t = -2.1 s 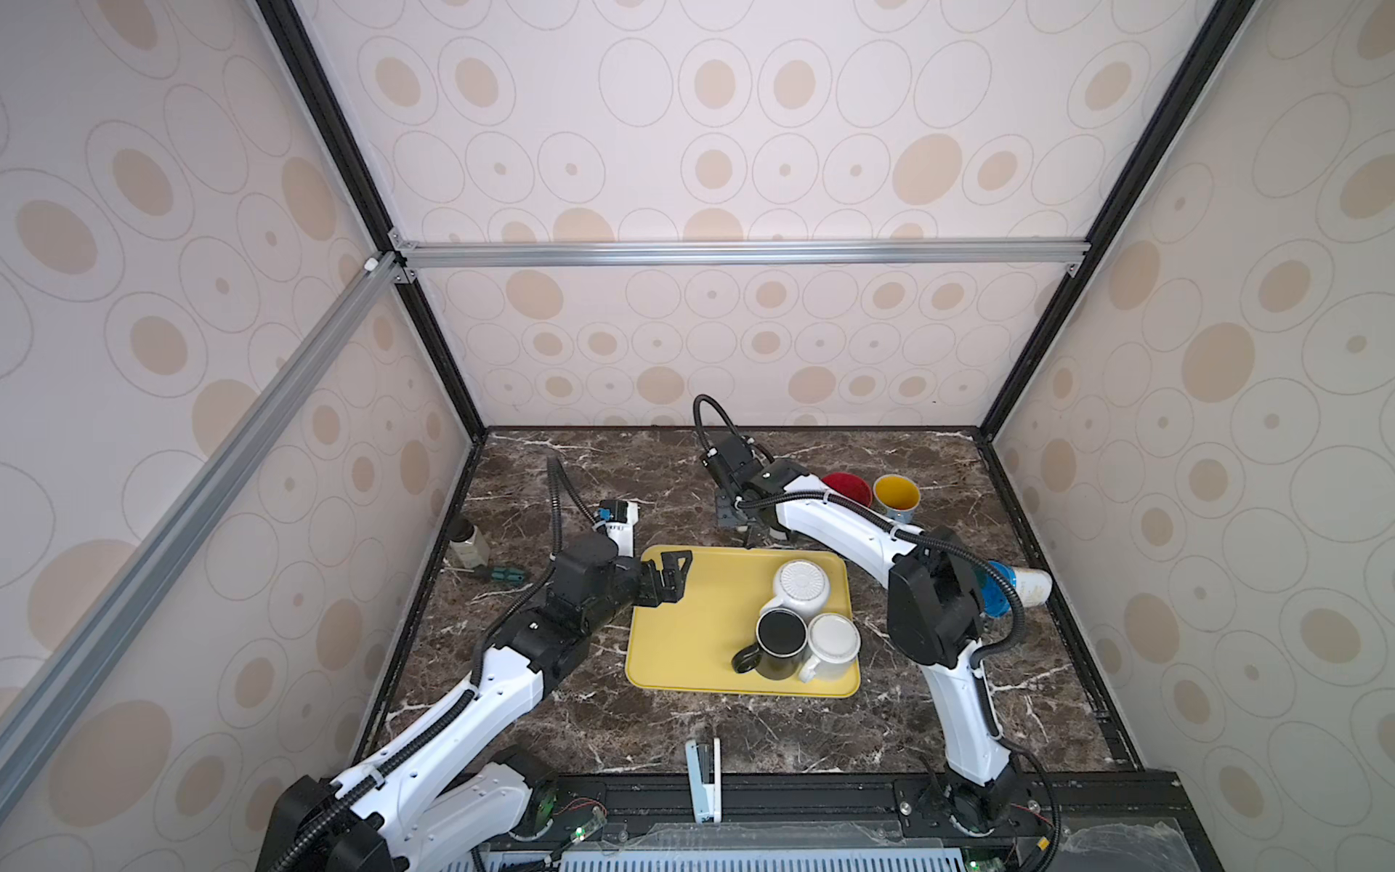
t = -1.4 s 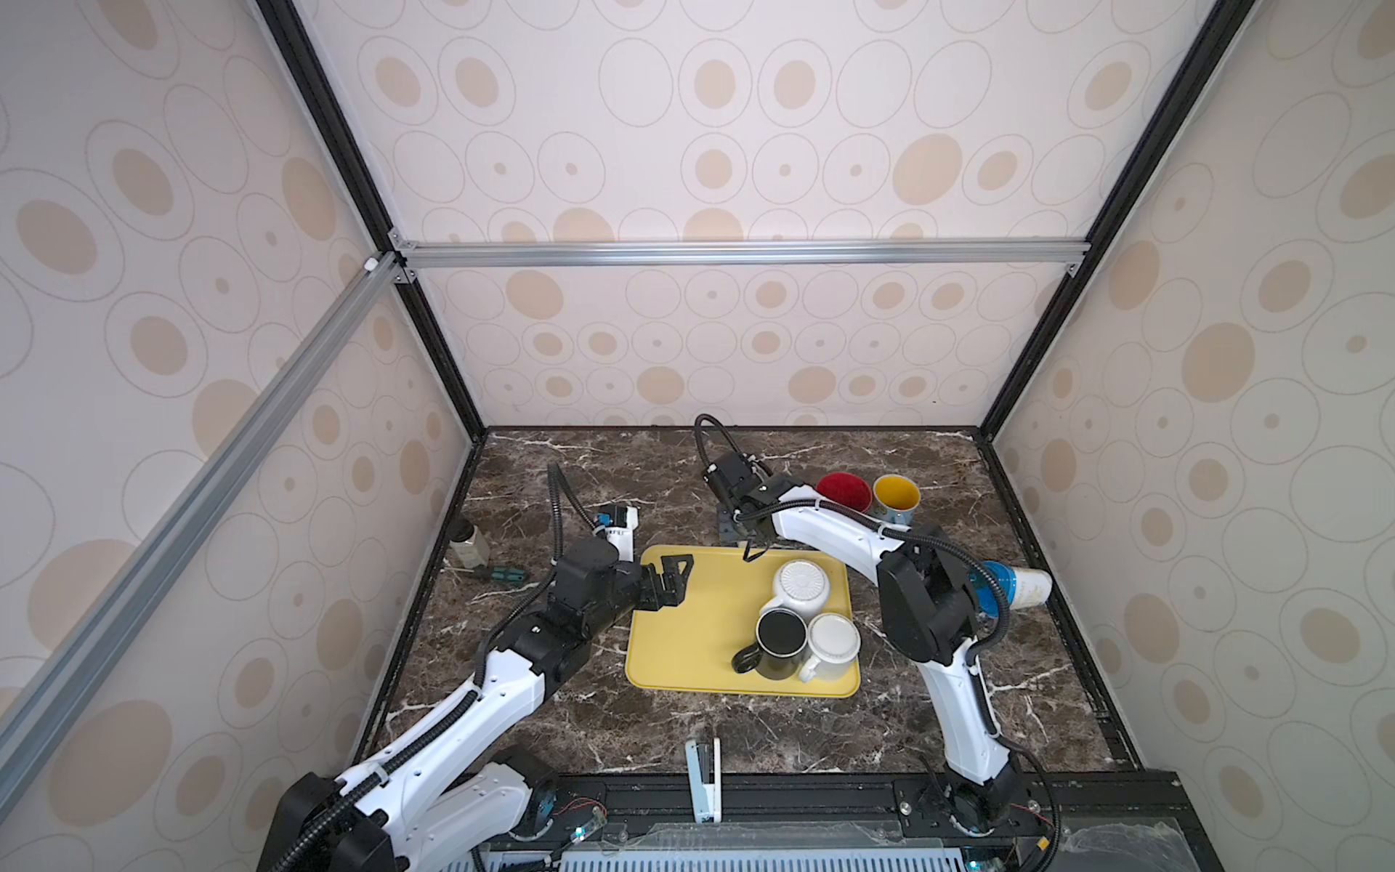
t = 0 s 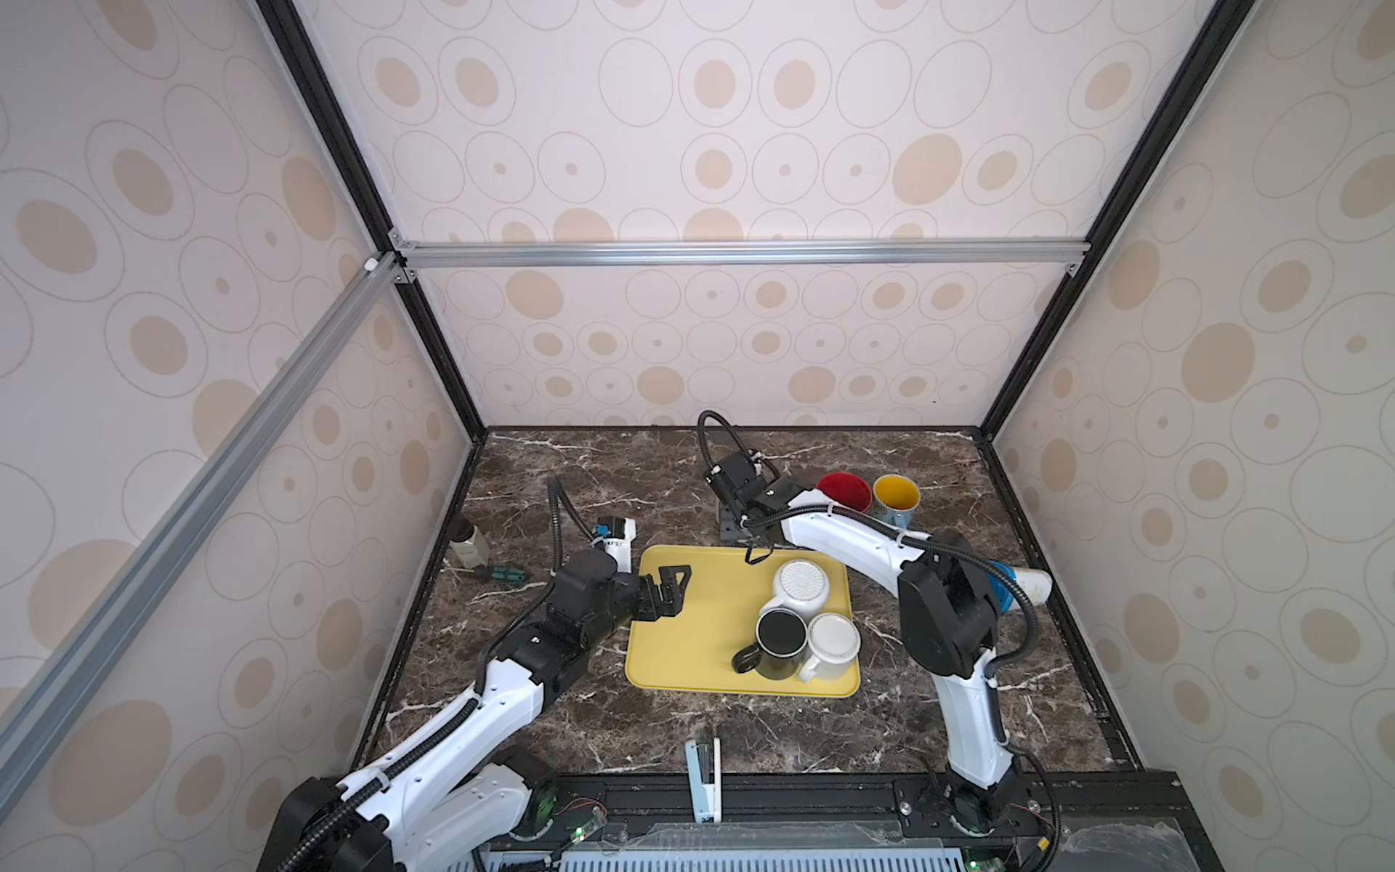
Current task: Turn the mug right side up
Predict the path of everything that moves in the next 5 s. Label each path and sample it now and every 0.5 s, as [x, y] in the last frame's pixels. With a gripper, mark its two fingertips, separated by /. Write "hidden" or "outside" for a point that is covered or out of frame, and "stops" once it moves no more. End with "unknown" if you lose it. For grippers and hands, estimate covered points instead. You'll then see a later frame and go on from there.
black mug: [778, 643] [778, 643] [778, 643] [778, 643] [780, 643] [780, 643] [779, 639] [771, 628] [759, 608] [748, 585] [733, 552]
left gripper: [663, 567]/[691, 567] [678, 582]/[708, 584] [729, 631]/[754, 643] [742, 643]/[764, 656] [746, 643]/[768, 658] [753, 647]/[768, 658] [758, 648]/[767, 655] [755, 641]/[763, 648] [746, 631]/[755, 637] [740, 614]/[749, 620] [718, 584]/[727, 589]
right gripper: [724, 532]/[748, 528] [751, 547]/[771, 535] [784, 581]/[796, 559] [792, 587]/[803, 563] [798, 590]/[807, 564] [800, 591]/[809, 565] [799, 591]/[808, 565] [797, 591]/[806, 565] [796, 594]/[804, 568] [799, 600]/[802, 574] [786, 603]/[785, 579]

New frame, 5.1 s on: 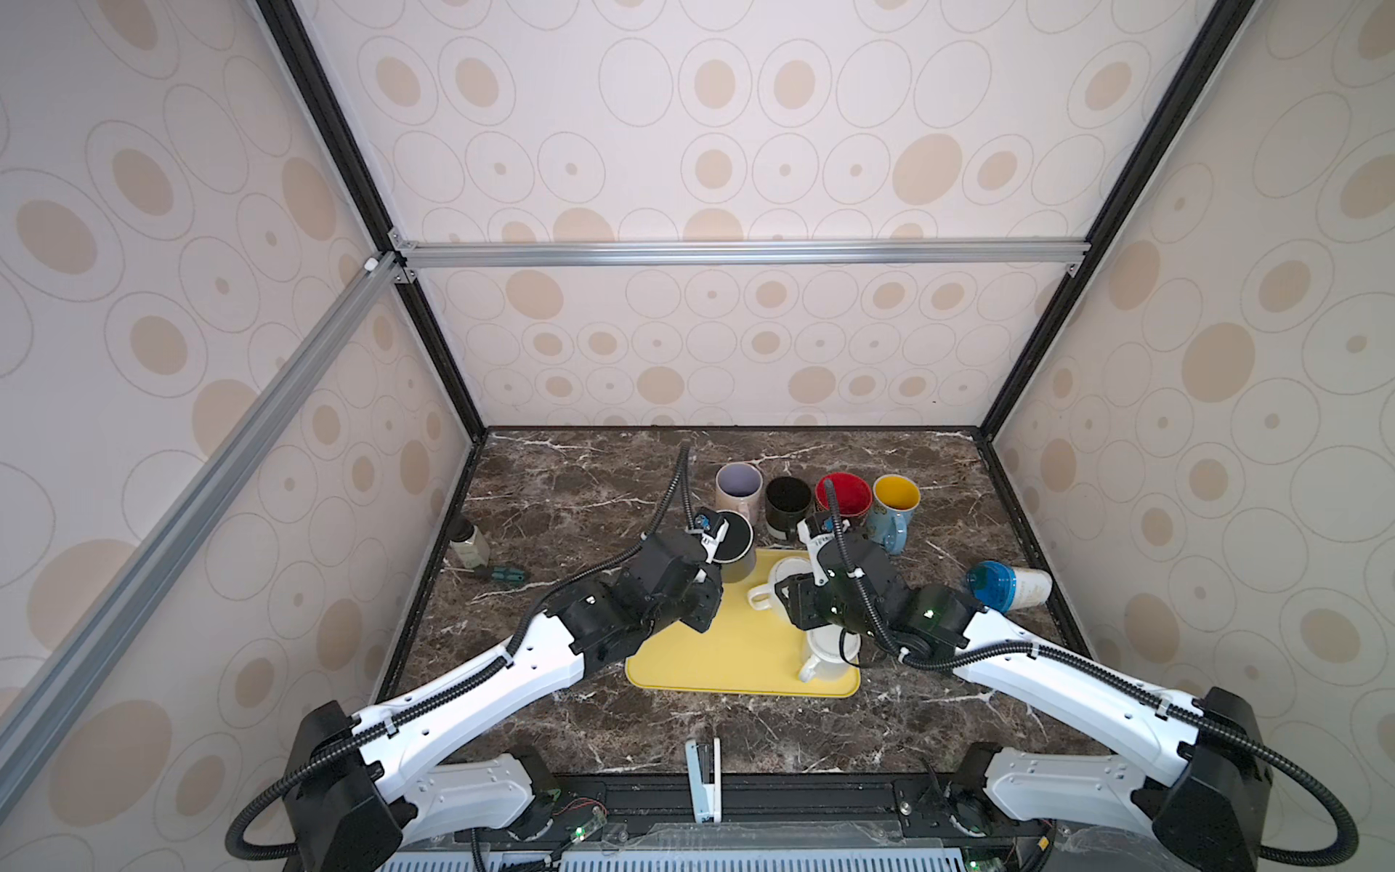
black mug: [730, 545] [735, 514] [745, 500] [754, 493] [750, 492] [743, 486] [736, 480] [732, 475] [737, 458] [704, 449] [691, 464]
left gripper: [713, 578]/[721, 582] [723, 545]/[732, 550] [731, 537]/[740, 544] [737, 533]/[743, 539] [735, 530]/[741, 537] [731, 524]/[737, 530] [728, 523]/[736, 532] [718, 530]/[732, 542] [658, 545]/[686, 541] [654, 554]/[682, 552] [656, 560]/[684, 560]
right gripper: [782, 604]/[780, 580] [779, 598]/[773, 578] [765, 562]/[779, 551] [756, 551]/[770, 539] [748, 537]/[760, 529] [742, 527]/[750, 521] [735, 522]/[741, 515] [732, 516]/[739, 510] [739, 497]/[745, 491] [715, 486]/[724, 482] [684, 499]/[693, 495]

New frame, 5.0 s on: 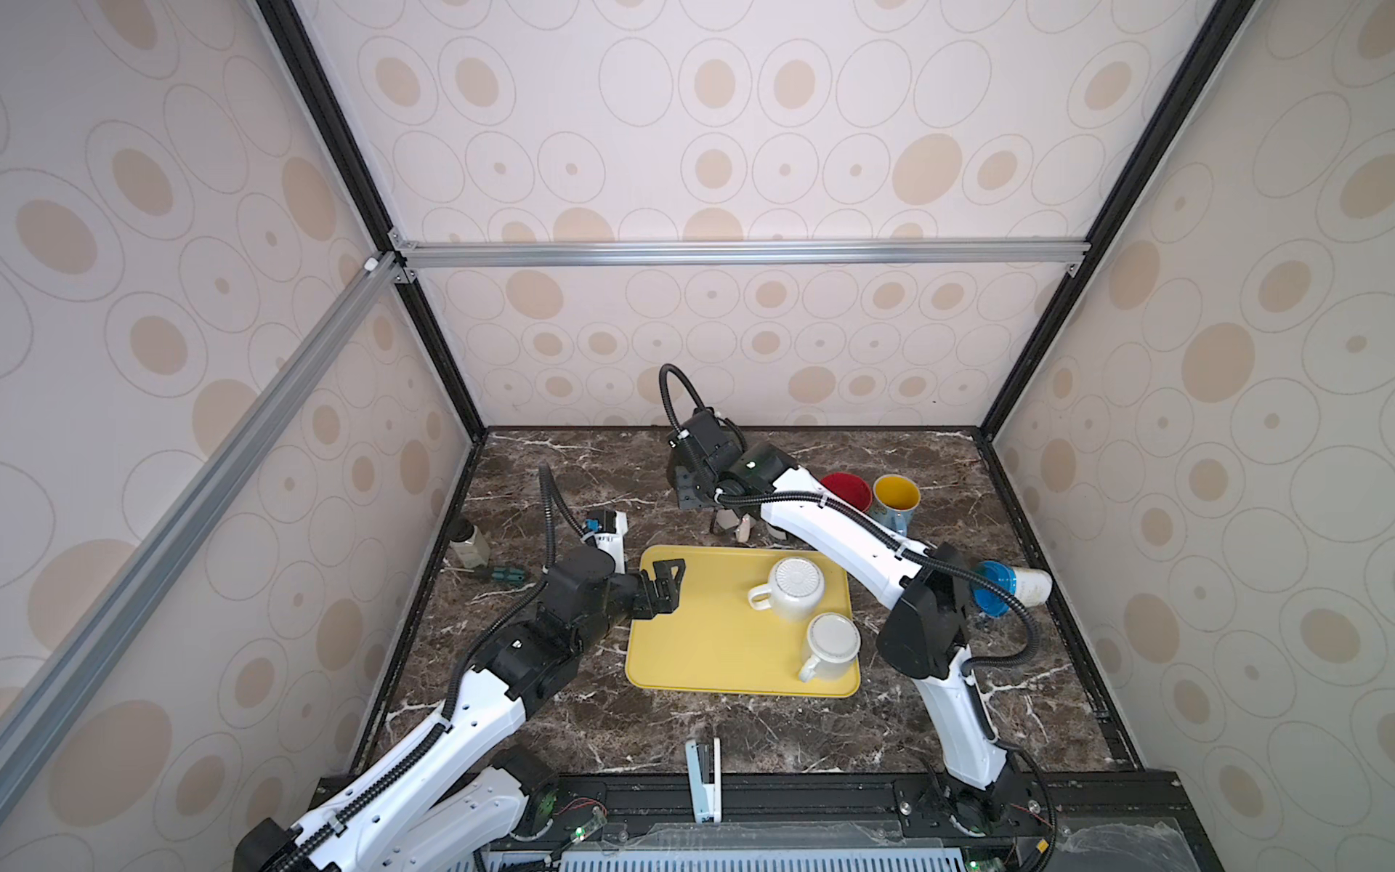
black mug: [691, 464] [689, 480] [691, 495] stops
left gripper: [656, 560]/[684, 560] [658, 562]/[687, 562] [660, 565]/[691, 565] [660, 567]/[693, 567] [663, 569]/[693, 569] [660, 571]/[691, 571] [658, 571]/[689, 571] [658, 569]/[691, 567] [668, 569]/[699, 569] [686, 571]/[715, 574] [736, 578]/[760, 590]
right gripper: [684, 499]/[693, 495] [678, 510]/[687, 506] [680, 525]/[689, 521] [680, 525]/[689, 521] [680, 530]/[689, 525] [678, 534]/[693, 530] [676, 536]/[697, 530] [697, 532]/[719, 523] [751, 578]/[767, 561] [794, 616]/[805, 592] [797, 622]/[808, 598]

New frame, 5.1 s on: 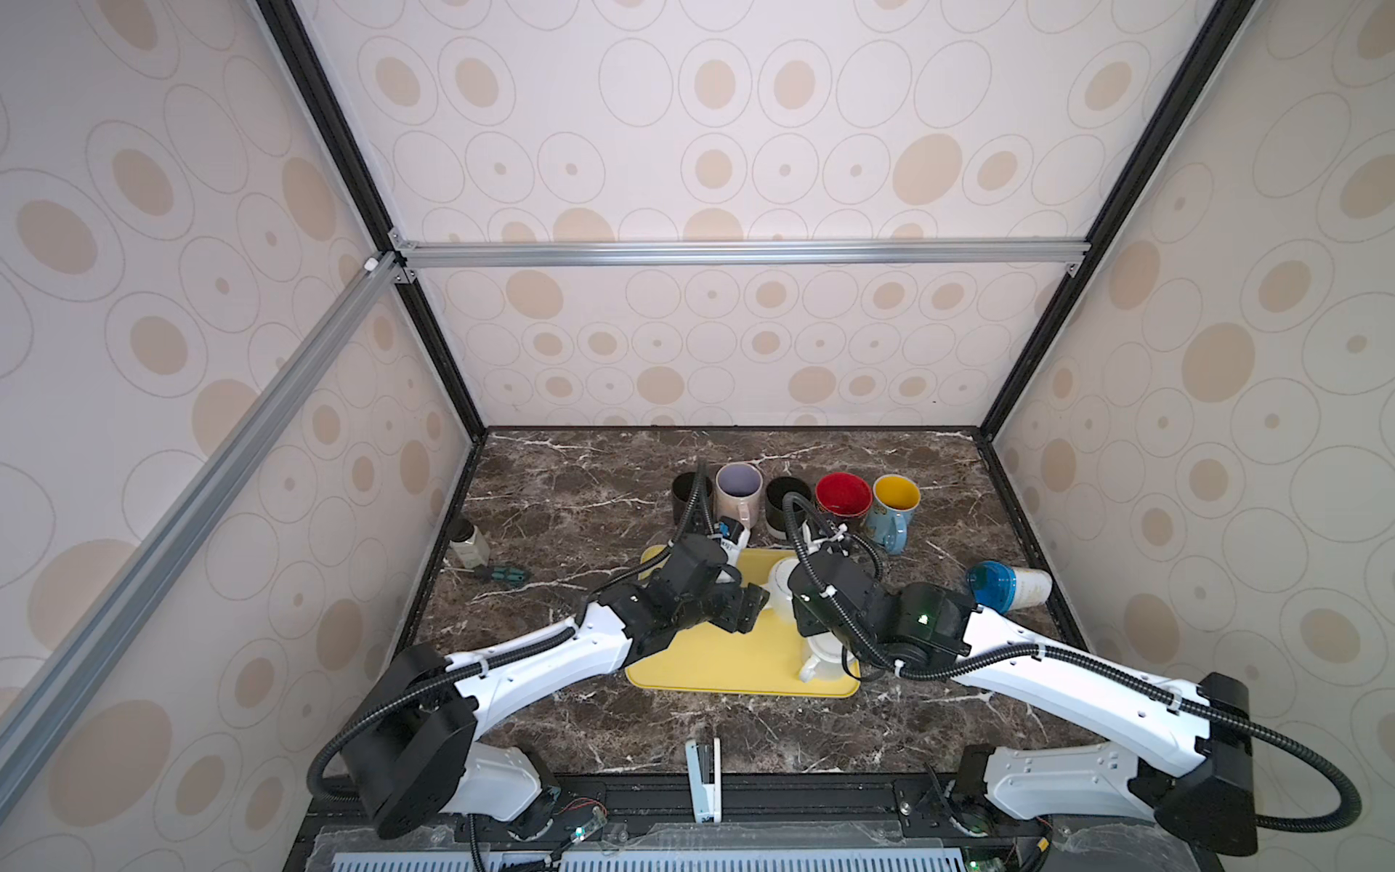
large white mug: [793, 586] [793, 586] [793, 586] [795, 584] [797, 581] [799, 580] [803, 576] [797, 576] [780, 571] [764, 549] [751, 495]
left gripper: [745, 580]/[769, 593] [754, 590]/[776, 607] [761, 594]/[783, 612] [766, 595]/[782, 609] [769, 594]/[781, 604] [772, 593]/[782, 601] [775, 591]/[783, 598] [773, 590]/[782, 597] [762, 587]/[771, 593] [743, 572]/[751, 577] [728, 528]/[737, 533]
right gripper: [798, 623]/[809, 599] [807, 626]/[818, 602] [807, 626]/[818, 602] [806, 626]/[817, 602] [805, 625]/[816, 601] [803, 624]/[814, 600] [802, 623]/[813, 599] [806, 624]/[815, 599] [811, 622]/[815, 595] [813, 612]/[808, 582] [800, 579]/[827, 569]

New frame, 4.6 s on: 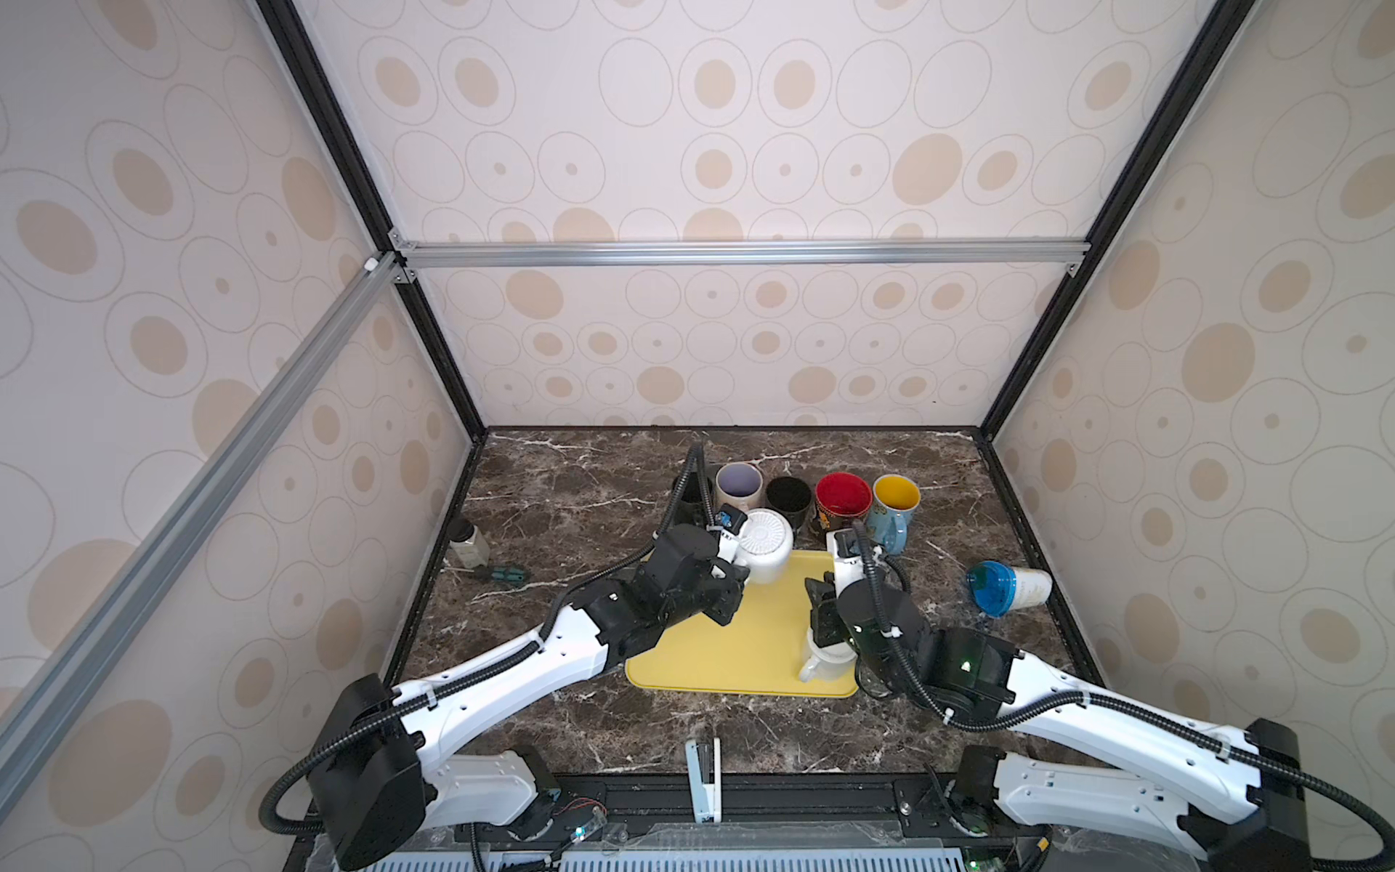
large white mug: [761, 545] [752, 487] [772, 484] [770, 486] [769, 486] [761, 477] [739, 454] [700, 443] [656, 456] [643, 490] [644, 496]
left gripper: [739, 569]/[748, 573] [726, 521]/[735, 527] [740, 519]/[749, 525] [741, 522]/[748, 529] [741, 523]/[748, 530] [732, 516]/[742, 525] [693, 533]/[716, 536] [658, 556]/[690, 553] [645, 573]/[678, 569] [643, 582]/[678, 576] [644, 585]/[679, 579]
right gripper: [813, 610]/[806, 580] [793, 578]/[821, 567] [775, 551]/[793, 538] [763, 546]/[782, 533] [754, 536]/[770, 527] [750, 525]/[760, 518] [731, 498]/[740, 492] [701, 481]/[709, 475] [665, 490]/[674, 484] [643, 523]/[652, 519] [644, 528]/[652, 524]

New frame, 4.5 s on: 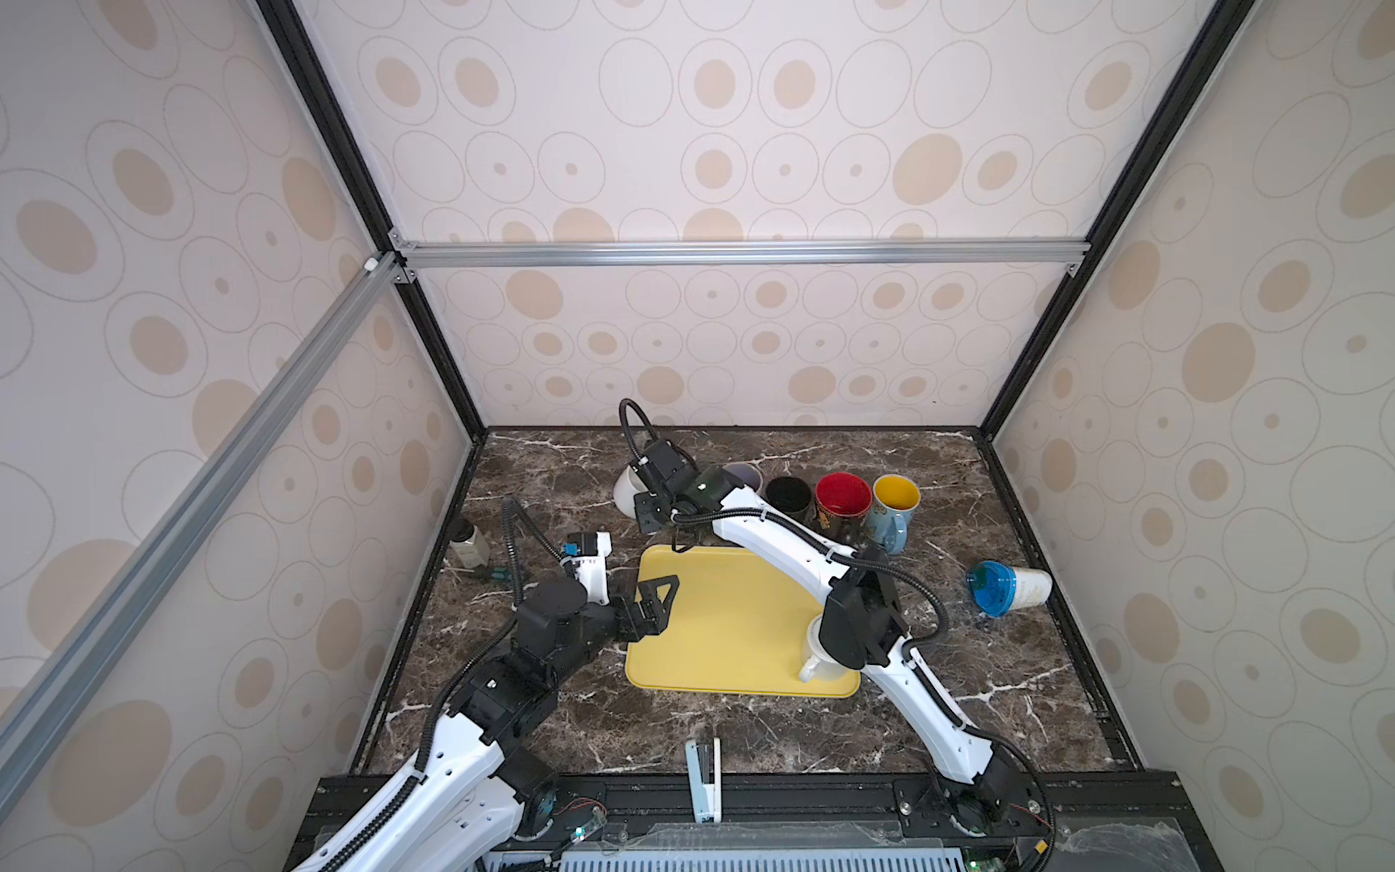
right gripper: [643, 523]/[652, 519] [644, 528]/[652, 524] [644, 533]/[653, 529] [645, 538]/[654, 534] [645, 538]/[654, 534] [645, 538]/[654, 534] [647, 542]/[656, 537] [650, 546]/[660, 542] [648, 545]/[666, 539] [650, 534]/[673, 526] [679, 547]/[702, 536]

